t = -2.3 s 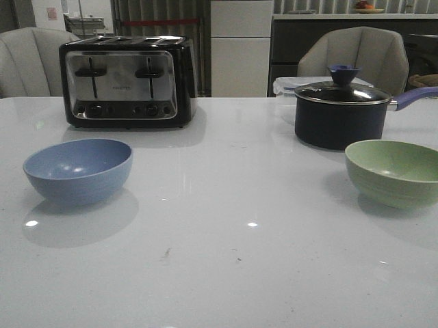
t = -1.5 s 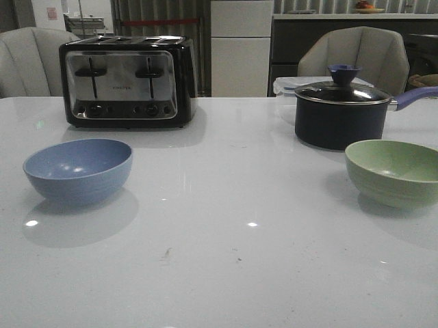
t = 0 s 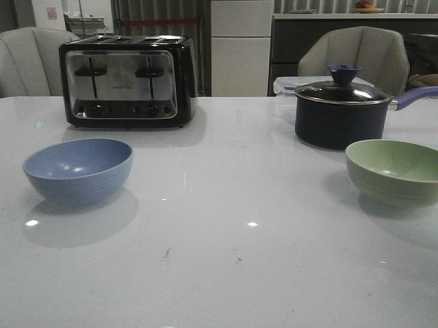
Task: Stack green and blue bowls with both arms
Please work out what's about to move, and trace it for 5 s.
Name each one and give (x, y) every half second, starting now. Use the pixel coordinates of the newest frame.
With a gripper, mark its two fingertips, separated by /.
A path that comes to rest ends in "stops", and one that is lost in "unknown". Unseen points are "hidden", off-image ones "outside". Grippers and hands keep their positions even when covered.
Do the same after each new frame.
green bowl: (398, 174) (398, 174) (398, 174) (400, 173) (361, 140) (260, 174) (228, 204) (224, 210) stops
robot's right gripper: outside outside outside outside (430, 147)/outside (291, 166)/(304, 165) (259, 205)/(279, 203) (261, 133)/(288, 129) (396, 74)/(427, 69) outside outside

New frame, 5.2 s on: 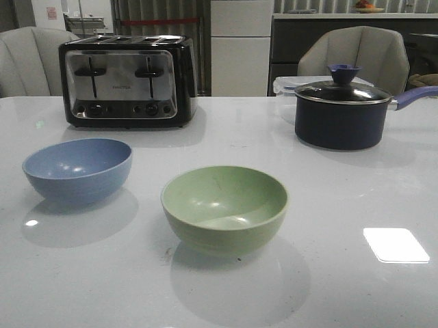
blue bowl: (78, 172) (78, 172) (78, 171) (84, 146) (151, 128) (212, 119) (223, 164) (223, 190) stops
robot's left gripper: outside (9, 154)/(56, 157) (40, 177)/(66, 179) (46, 162)/(56, 163) (120, 119)/(130, 120) (175, 117)/(185, 117) (186, 158)/(196, 159) (185, 177)/(209, 179) (160, 91)/(191, 98) outside/(39, 6) outside

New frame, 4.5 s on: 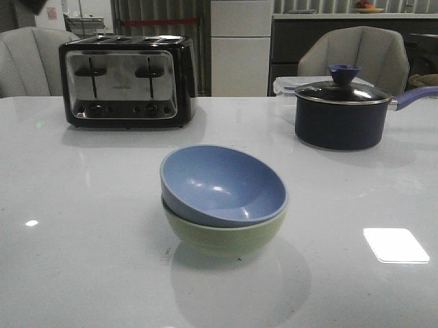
robot's left gripper: outside/(39, 6) outside outside outside outside outside outside outside stops

